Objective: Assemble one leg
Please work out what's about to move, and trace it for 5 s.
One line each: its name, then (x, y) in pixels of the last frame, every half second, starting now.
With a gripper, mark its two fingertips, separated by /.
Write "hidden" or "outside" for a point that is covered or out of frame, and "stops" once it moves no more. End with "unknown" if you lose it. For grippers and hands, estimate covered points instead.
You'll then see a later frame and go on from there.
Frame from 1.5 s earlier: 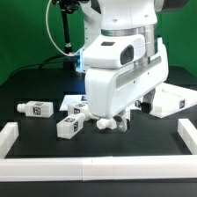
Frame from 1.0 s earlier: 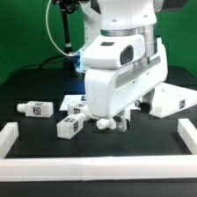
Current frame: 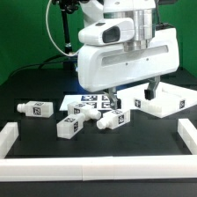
white table leg with tags: (114, 119) (114, 119) (114, 119) (114, 119) (114, 119) (114, 119) (112, 115) (114, 95) (110, 89) (106, 89) (103, 93)
gripper: (119, 108)/(147, 100) (105, 97)/(135, 94) (105, 99)/(134, 96) (104, 103)/(131, 104) (106, 105)/(132, 107) (105, 115)/(127, 120) (111, 117)/(121, 119) (112, 96)/(123, 97) (107, 91)/(118, 91) (100, 91)/(111, 91) (96, 93)/(108, 93)

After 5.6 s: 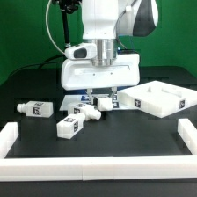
white table leg with tags: (104, 103) (105, 107) (106, 107) (106, 106) (106, 106) (106, 106) (106, 106) (106, 106) (106, 106) (106, 106) hidden
white square tabletop: (159, 98) (159, 98) (159, 98) (159, 98) (158, 93) (155, 85) (151, 78) (146, 89) (141, 101) (142, 108) (143, 127)
gripper: (95, 105)/(106, 104) (89, 105)/(112, 104) (119, 91)/(142, 87) (128, 105)/(150, 102) (131, 106)/(144, 104) (134, 103)/(136, 102) (113, 80)/(116, 80) (113, 83)/(115, 83) (102, 100)/(105, 100) (103, 102)/(105, 102) (102, 128)/(104, 128)

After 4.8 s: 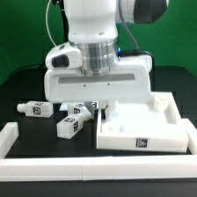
white square tabletop: (140, 122) (147, 134) (149, 139) stops
gripper: (98, 120)/(101, 120) (103, 128)/(106, 128) (104, 139)/(107, 139) (104, 144)/(106, 144) (90, 139)/(110, 139) (56, 121)/(88, 123) (53, 125)/(83, 128) (45, 120)/(72, 123) (54, 118)/(82, 121) (49, 122)/(75, 126) (51, 120)/(76, 127)

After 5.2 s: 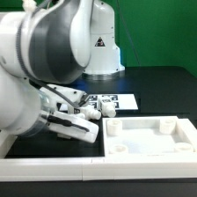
white table leg with tags: (71, 126) (70, 126) (75, 119) (80, 110) (100, 106) (137, 103) (165, 107) (182, 115) (188, 122) (187, 126) (185, 128)
gripper: (52, 125)/(77, 132) (60, 127)/(73, 131) (68, 120)/(80, 123) (72, 115)/(85, 116) (100, 101)/(116, 101) (104, 105)/(121, 105) (158, 104)/(176, 104) (175, 105)/(193, 106) (181, 112)/outside (178, 119)/(195, 120) (176, 120)/(194, 121)

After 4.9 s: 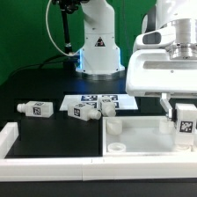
gripper: (177, 120)/(195, 120) (166, 112)/outside (162, 107)/outside (162, 114)/outside (169, 114)/(195, 117) (174, 114)/(188, 118) (179, 114)/(185, 120) (173, 116)/outside (166, 121)/outside (170, 121)/outside (178, 121)/(193, 125)

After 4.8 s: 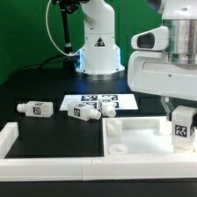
gripper: (177, 121)/(194, 125) (182, 119)/(192, 126) (186, 122)/(190, 128) (176, 120)/outside (171, 124)/outside (181, 126)/outside (179, 126)/(191, 132) (184, 126)/(188, 132) (181, 121)/outside (171, 124)/outside (169, 126)/outside

